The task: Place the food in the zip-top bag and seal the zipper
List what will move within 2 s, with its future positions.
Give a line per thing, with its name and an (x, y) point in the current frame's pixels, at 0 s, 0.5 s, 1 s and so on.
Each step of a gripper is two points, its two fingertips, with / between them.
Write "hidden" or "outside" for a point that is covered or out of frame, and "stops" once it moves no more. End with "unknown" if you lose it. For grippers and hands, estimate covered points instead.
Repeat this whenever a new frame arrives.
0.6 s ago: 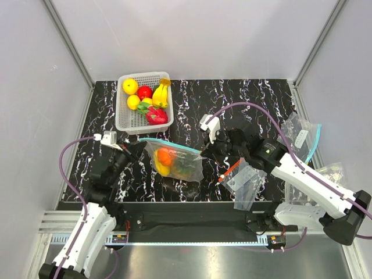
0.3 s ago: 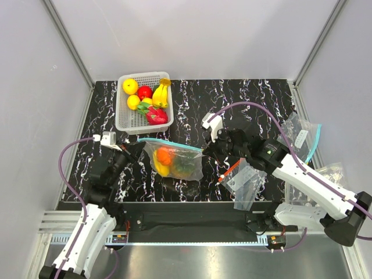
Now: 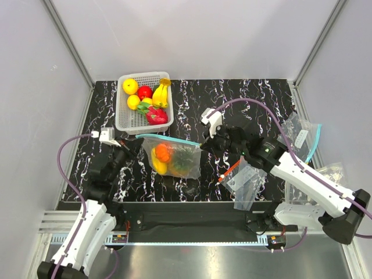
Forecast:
clear zip-top bag with blue zipper: (171, 155) (164, 140) (160, 133) stops
small orange pumpkin: (163, 153) (155, 141) (152, 137) stops
yellow mango: (159, 162) (155, 155) (153, 152) stops
toy pineapple: (181, 163) (174, 151) (171, 146) stops
robot's left gripper: (142, 137)/(142, 137) (123, 126)/(139, 122) (108, 130)/(128, 127) (115, 151)/(134, 155) unknown
robot's right gripper: (202, 145)/(202, 145) (195, 125)/(211, 115) (222, 116)/(242, 112) (256, 141)/(275, 140) unknown

